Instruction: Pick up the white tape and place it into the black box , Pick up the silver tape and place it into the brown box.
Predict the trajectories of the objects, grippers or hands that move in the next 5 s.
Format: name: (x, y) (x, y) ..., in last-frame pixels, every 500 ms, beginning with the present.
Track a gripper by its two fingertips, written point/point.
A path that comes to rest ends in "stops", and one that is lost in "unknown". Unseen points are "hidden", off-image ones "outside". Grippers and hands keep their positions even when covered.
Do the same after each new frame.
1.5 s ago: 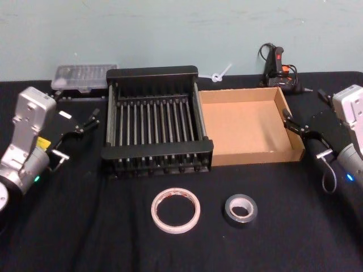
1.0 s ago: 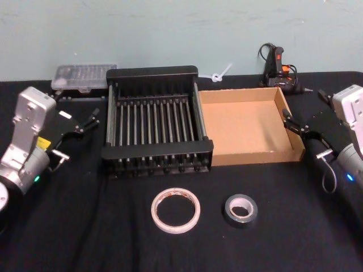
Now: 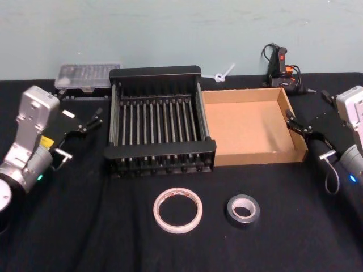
robot's right gripper: (288, 109)/(322, 93) (288, 109)/(322, 93) (287, 111)/(321, 95) (283, 123)/(317, 108) (269, 152)/(301, 136) (258, 180)/(286, 162) (247, 198)/(273, 178) (243, 203)/(268, 182) (241, 202)/(266, 181) (240, 204)/(264, 183) (241, 203)/(263, 184)

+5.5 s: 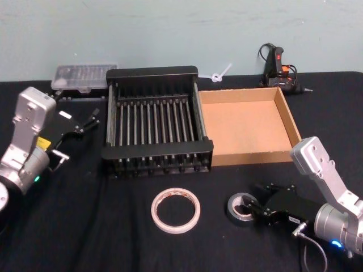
silver tape roll: (243, 209) (248, 199) (251, 185) (254, 156) (254, 116) (250, 102) (245, 105) (244, 114) (243, 118) stops
robot's right gripper: (247, 197)/(258, 188) (252, 195)/(255, 192) (253, 181)/(257, 178) (259, 143)/(263, 140) (261, 102)/(265, 99) (256, 89)/(260, 87) (251, 94)/(255, 92) (247, 95)/(258, 90) (241, 98)/(264, 86) (239, 99)/(266, 85) (239, 101)/(266, 88)

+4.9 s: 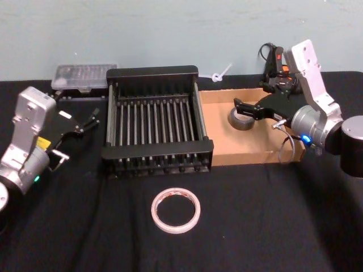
robot's right gripper: (239, 100)/(266, 87) (246, 115)/(273, 101) (246, 151)/(272, 132) (222, 175)/(244, 152) (195, 191)/(213, 164) (179, 195)/(196, 169) (175, 198)/(192, 173) (174, 202)/(191, 177) stops

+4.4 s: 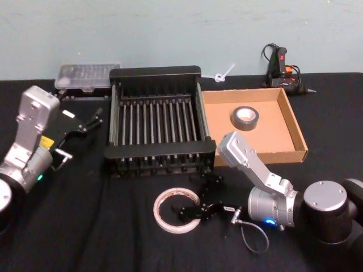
white tape roll: (176, 211) (176, 211) (176, 211) (176, 211) (176, 211) (176, 211) (177, 208) (179, 190) (181, 172) (181, 131) (178, 102)
robot's right gripper: (174, 205)/(191, 179) (174, 205)/(191, 179) (176, 201)/(188, 183) (177, 199)/(187, 184) (178, 198)/(186, 186) (183, 192)/(185, 189) (183, 191)/(185, 188) (182, 181)/(184, 177) (186, 157)/(188, 154) (191, 108)/(193, 105) (187, 83)/(189, 80)

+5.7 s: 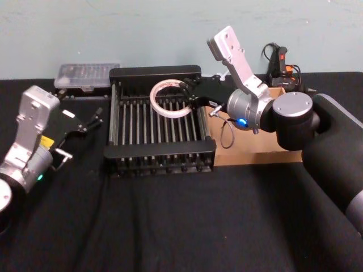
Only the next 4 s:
white tape roll: (171, 99) (172, 120) (172, 124) stops
robot's right gripper: (181, 85)/(184, 83) (177, 86)/(187, 79) (171, 91)/(192, 75) (170, 91)/(194, 74) (190, 77)/(217, 60) (237, 80)/(268, 65) (254, 102)/(285, 86) (256, 114)/(286, 98) (256, 114)/(286, 97)

